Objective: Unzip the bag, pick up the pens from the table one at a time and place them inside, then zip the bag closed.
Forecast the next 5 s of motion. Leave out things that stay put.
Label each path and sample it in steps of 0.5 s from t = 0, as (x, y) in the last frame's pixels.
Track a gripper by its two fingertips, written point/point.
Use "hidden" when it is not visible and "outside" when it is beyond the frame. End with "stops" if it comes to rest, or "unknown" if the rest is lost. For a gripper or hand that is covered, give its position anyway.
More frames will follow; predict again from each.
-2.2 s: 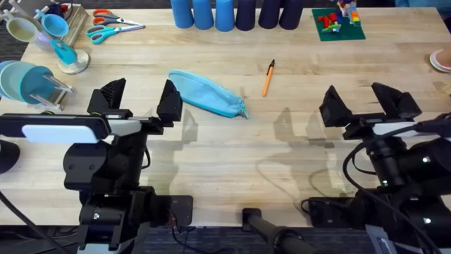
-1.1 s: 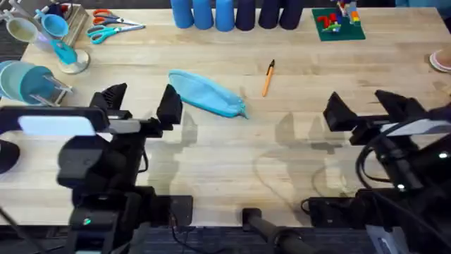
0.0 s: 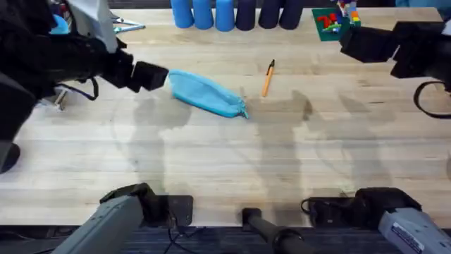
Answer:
robot's left gripper: (128, 45)/(162, 66) (127, 41)/(156, 69) (129, 27)/(154, 63) (155, 49)/(170, 80) (171, 60)/(182, 87) (176, 56)/(186, 81) (180, 69)/(182, 76) (182, 73)/(182, 73) stops
robot's right gripper: (346, 34)/(387, 35) (345, 37)/(386, 38) (344, 39)/(384, 40) (344, 39)/(384, 40) (344, 39)/(384, 40) (344, 39)/(384, 41) (344, 39)/(384, 41) (344, 39)/(383, 41) (314, 50)/(343, 43) (289, 95)/(313, 74) (292, 92)/(318, 72)

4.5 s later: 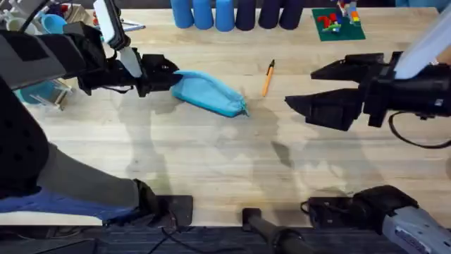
robot's right gripper: (289, 95)/(313, 74) (292, 92)/(318, 72) (278, 97)/(302, 83) (255, 113)/(278, 100) (246, 106)/(269, 101) (232, 105)/(254, 98) (229, 107)/(250, 101) (233, 103)/(245, 100) (239, 104)/(241, 103) (239, 105)/(239, 105) (243, 98)/(243, 98)

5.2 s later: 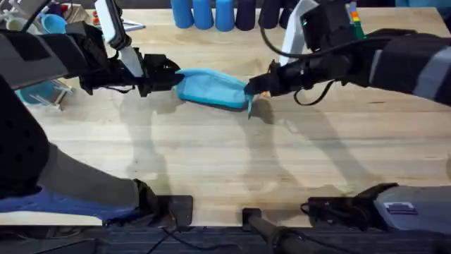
robot's left gripper: (183, 73)/(183, 73) (183, 73)/(183, 73) (183, 73)/(183, 73) (183, 73)/(183, 73) (181, 73)/(181, 73) (180, 73)/(180, 73) (180, 73)/(180, 73) (177, 72)/(177, 72) (178, 72)/(178, 72) (178, 72)/(178, 72) (174, 60)/(185, 85)
robot's right gripper: (248, 91)/(248, 91) (253, 81)/(253, 81) (250, 79)/(250, 79) (241, 75)/(241, 75) (226, 72)/(226, 72) (210, 69)/(210, 69) (191, 66)/(191, 66) (175, 65)/(175, 65) (159, 67)/(185, 56) (186, 23)/(215, 19) (190, 29)/(218, 25)

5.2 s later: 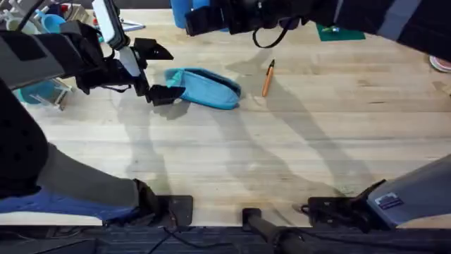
robot's left gripper: (174, 59)/(185, 86) (176, 65)/(187, 91) (156, 53)/(179, 76) (146, 63)/(178, 86) stops
robot's right gripper: (190, 29)/(218, 25) (190, 29)/(218, 25) (193, 27)/(221, 23) (193, 27)/(221, 23) (198, 35)/(219, 33) (220, 25)/(220, 25) (219, 37)/(219, 37) (219, 59)/(219, 59) (221, 72)/(221, 72) (219, 87)/(219, 87) (206, 99)/(225, 81)

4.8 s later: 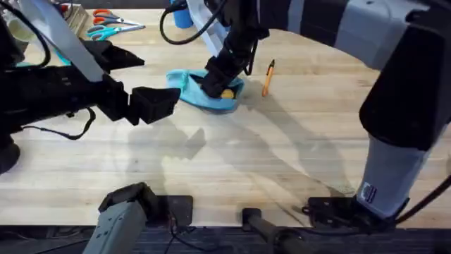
orange pen with black cap: (268, 78) (268, 78) (268, 78) (268, 78) (268, 78) (268, 78) (268, 78) (268, 78) (268, 78) (268, 78) (267, 63)
robot's right gripper: (212, 94)/(223, 84) (206, 99)/(225, 81) (207, 98)/(227, 81) (212, 60)/(236, 44) (256, 22)/(291, 16) (263, 16)/(301, 16) (266, 19)/(303, 26) (261, 50)/(292, 58) (257, 68)/(285, 79) (261, 82)/(281, 90) (271, 86)/(271, 87)

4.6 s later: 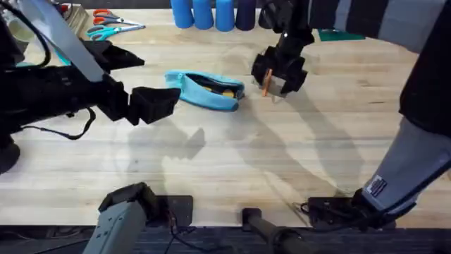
orange pen with black cap: (268, 78) (267, 60) (265, 42) (261, 27) (250, 26) (239, 25) (230, 30) (229, 59) (223, 80) (217, 87) hidden
robot's right gripper: (263, 83)/(280, 90) (271, 86)/(271, 86) (272, 74)/(272, 74) (258, 36)/(258, 36) (241, 41)/(241, 41) (239, 45)/(239, 45) (246, 43)/(246, 43) (248, 79)/(248, 79) (232, 87)/(232, 86) (233, 95)/(233, 95) (229, 88)/(229, 88)

